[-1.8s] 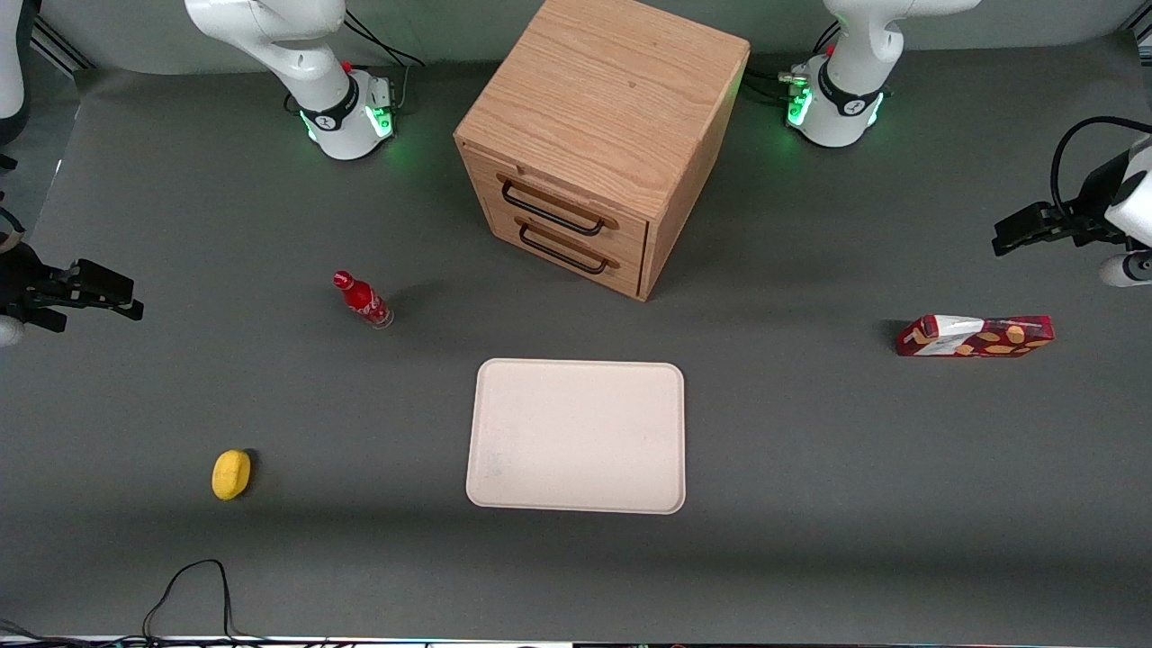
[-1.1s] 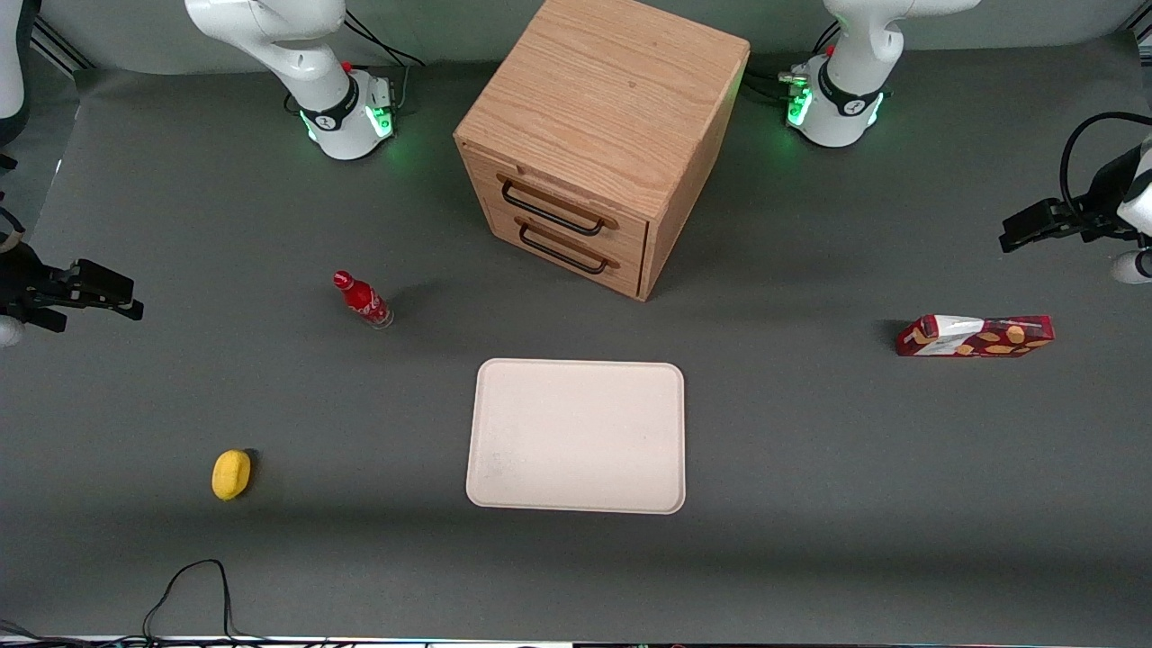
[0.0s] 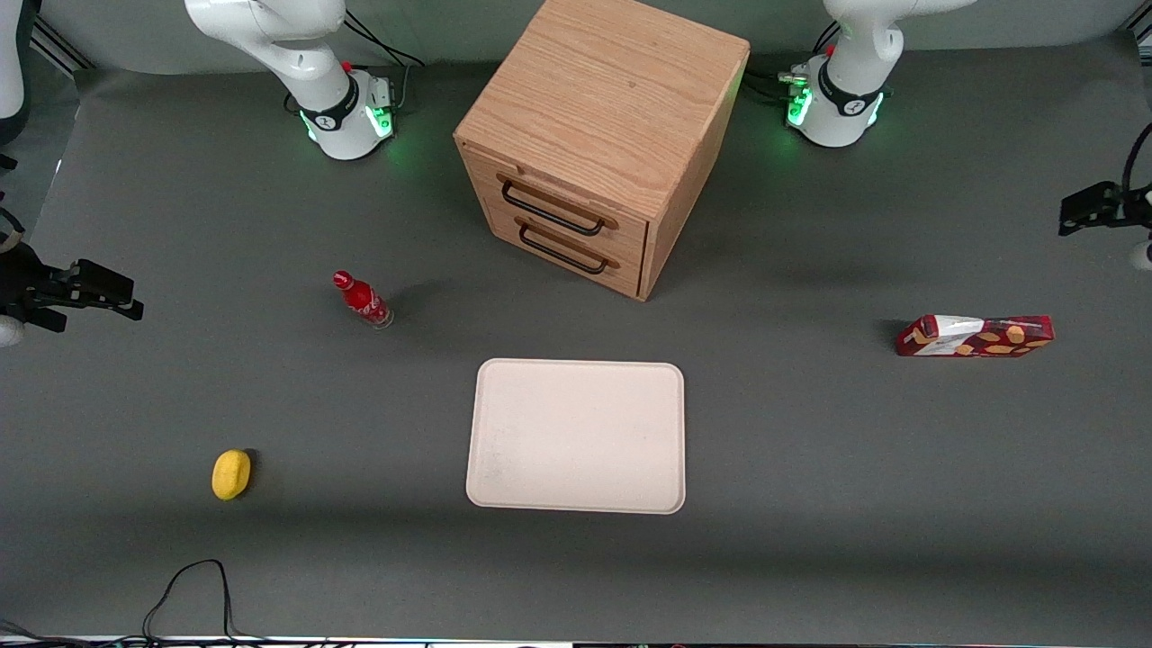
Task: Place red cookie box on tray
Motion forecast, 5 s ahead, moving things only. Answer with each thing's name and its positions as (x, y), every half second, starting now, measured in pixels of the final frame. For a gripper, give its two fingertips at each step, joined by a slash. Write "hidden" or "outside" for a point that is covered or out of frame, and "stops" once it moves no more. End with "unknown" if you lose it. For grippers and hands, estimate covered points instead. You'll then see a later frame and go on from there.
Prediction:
red cookie box: (974, 337) (974, 337) (974, 337) (974, 337) (974, 337) (974, 337) (974, 337) (974, 337) (985, 333) (1033, 316) (1056, 316)
gripper: (1069, 227)/outside (1096, 226)/outside (1076, 255)/(1107, 311) (1043, 280)/(1061, 334) (1009, 289)/(1023, 338) (984, 300)/(997, 347) (978, 307)/(990, 352) (978, 317)/(987, 348) (981, 334)/(981, 336) (1017, 319)/(1017, 321) (1125, 280)/(1126, 283)

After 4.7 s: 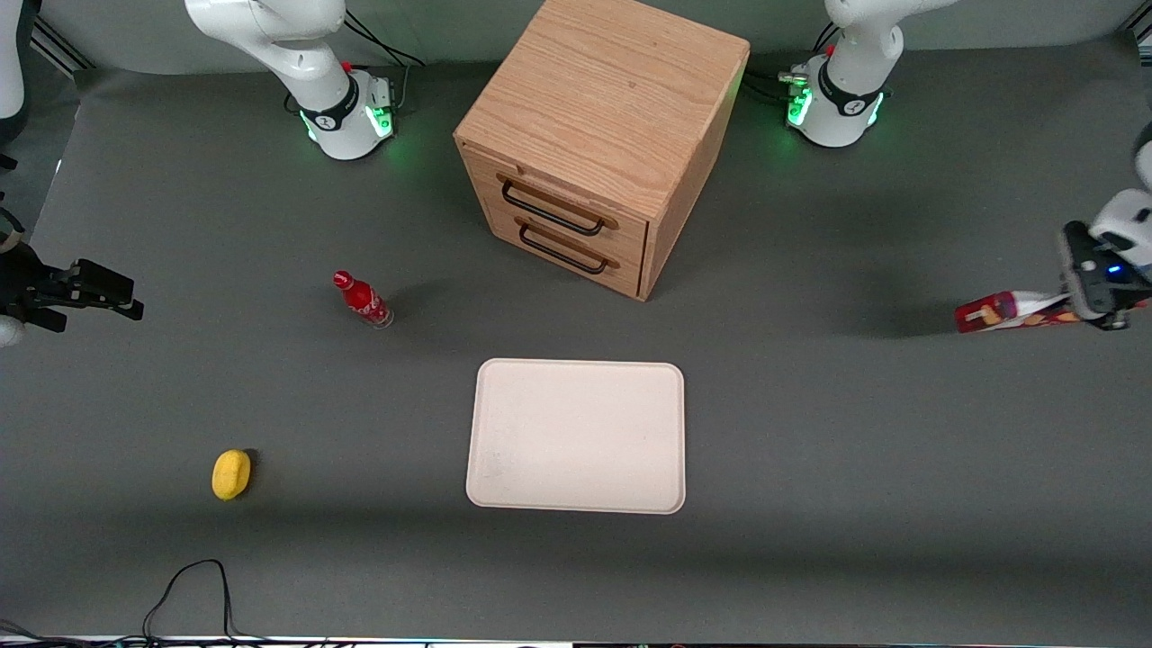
red cookie box: (1051, 310) (1058, 320) (1063, 330) (884, 358) (736, 425) (680, 427) (670, 428) stops
gripper: (1054, 303)/(1055, 305) (1150, 278)/(1150, 280) (1084, 312)/(1086, 314) (882, 336)/(884, 338) (741, 423)/(743, 424) (679, 416)/(681, 416) (668, 421)/(670, 421) (666, 424)/(671, 424) (651, 424)/(689, 428) (676, 432)/(731, 434) (770, 409)/(833, 412)

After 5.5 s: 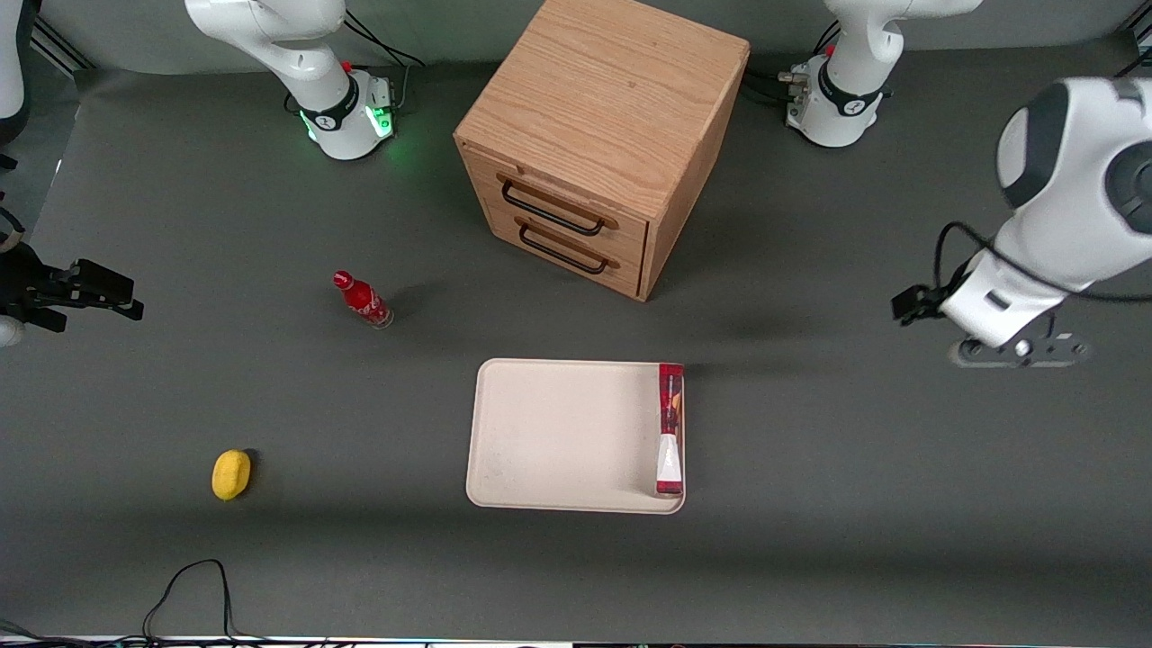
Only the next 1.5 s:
gripper: (903, 321)/(972, 319) (973, 276)/(1042, 269) (989, 277)/(1063, 269) (980, 274)/(1054, 263)

